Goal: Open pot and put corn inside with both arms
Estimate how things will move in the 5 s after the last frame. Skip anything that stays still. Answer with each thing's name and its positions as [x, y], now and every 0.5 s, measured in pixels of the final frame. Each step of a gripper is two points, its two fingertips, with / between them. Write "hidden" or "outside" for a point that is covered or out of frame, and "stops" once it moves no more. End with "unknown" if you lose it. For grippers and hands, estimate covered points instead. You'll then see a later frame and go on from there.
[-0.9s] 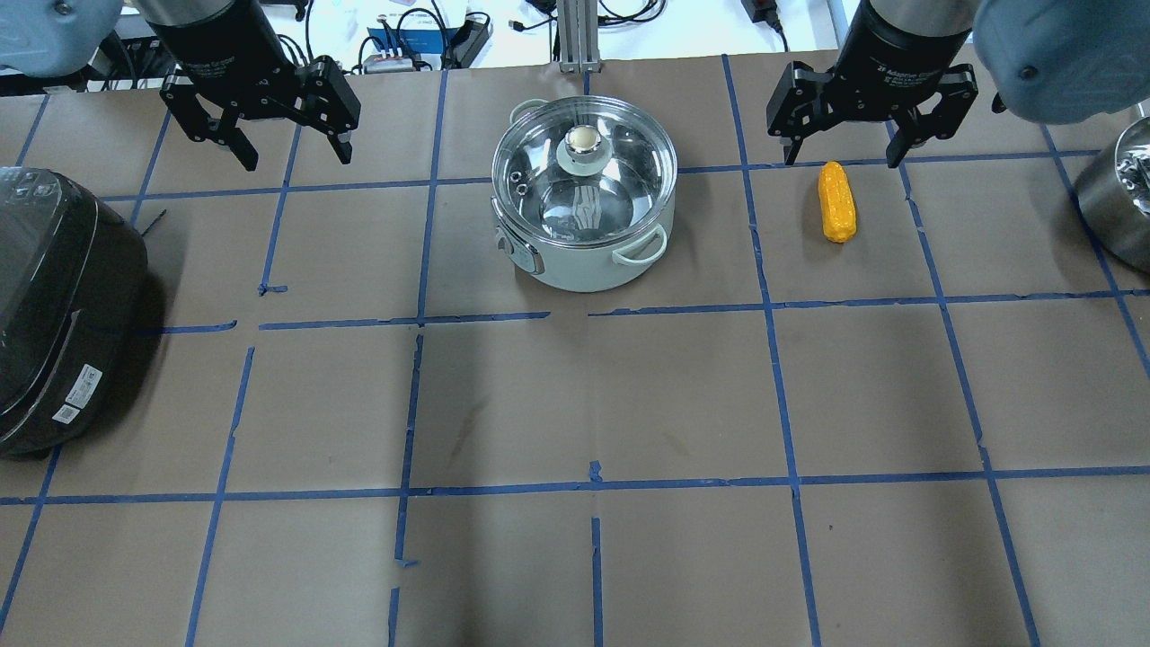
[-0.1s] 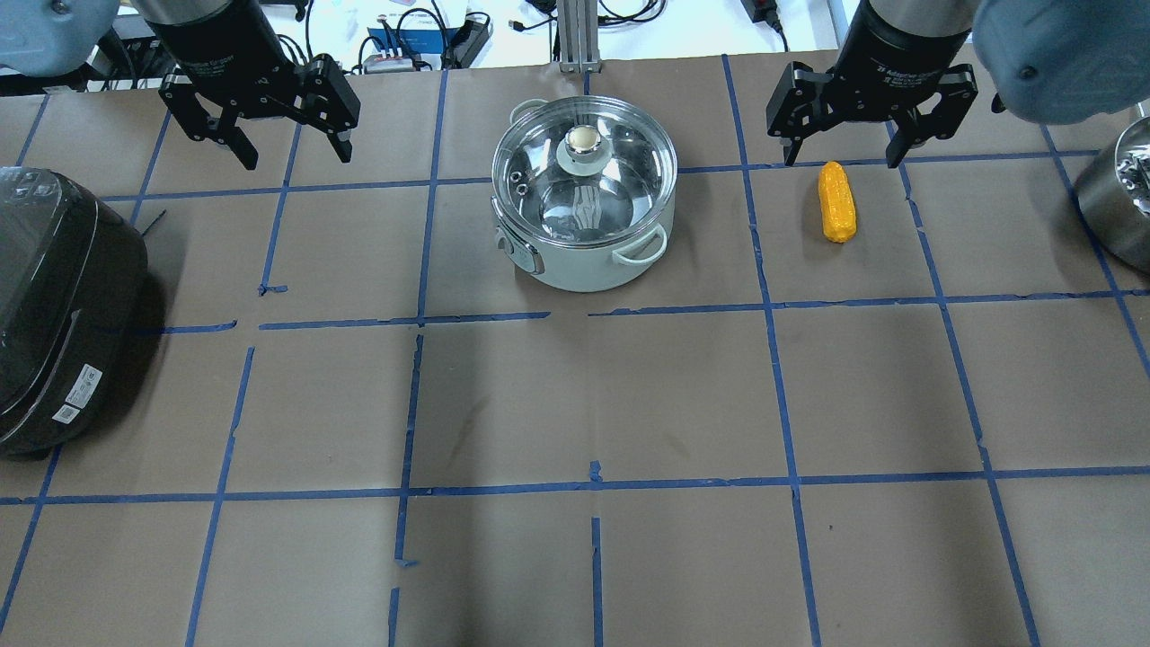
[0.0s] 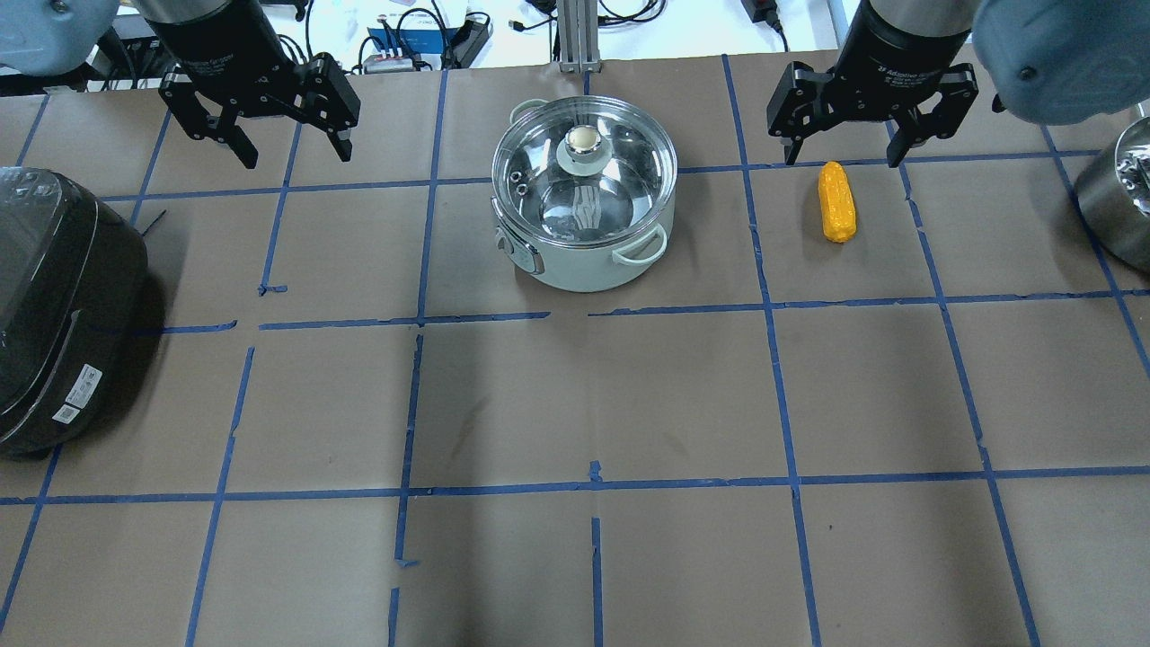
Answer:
glass pot lid: [584, 169] [584, 169] [584, 169] [584, 169] [584, 169] [577, 165] [526, 137] [474, 108] [387, 143] [342, 186] [356, 217]
yellow corn cob: [836, 201] [836, 201] [836, 201] [836, 201] [839, 198] [840, 183] [784, 155] [729, 126] [642, 161] [589, 192] [588, 199]
robot's left gripper: [259, 160]/[345, 154] [330, 114]/[412, 108] [483, 117]/[558, 109] [534, 133]/[605, 124] [548, 144]/[616, 136] [557, 152]/[610, 145] [561, 137]/[598, 132] [441, 81]/[482, 76] [304, 102]/[340, 96] [323, 177]/[355, 172] [330, 204]/[362, 200]
robot's right gripper: [792, 157]/[886, 159] [821, 155]/[906, 160] [821, 166]/[886, 168] [804, 197]/[855, 196] [815, 202]/[840, 202] [833, 184]/[860, 183] [820, 152]/[850, 150] [701, 123]/[730, 120] [582, 163]/[609, 159] [574, 194]/[603, 187] [584, 160]/[651, 145]

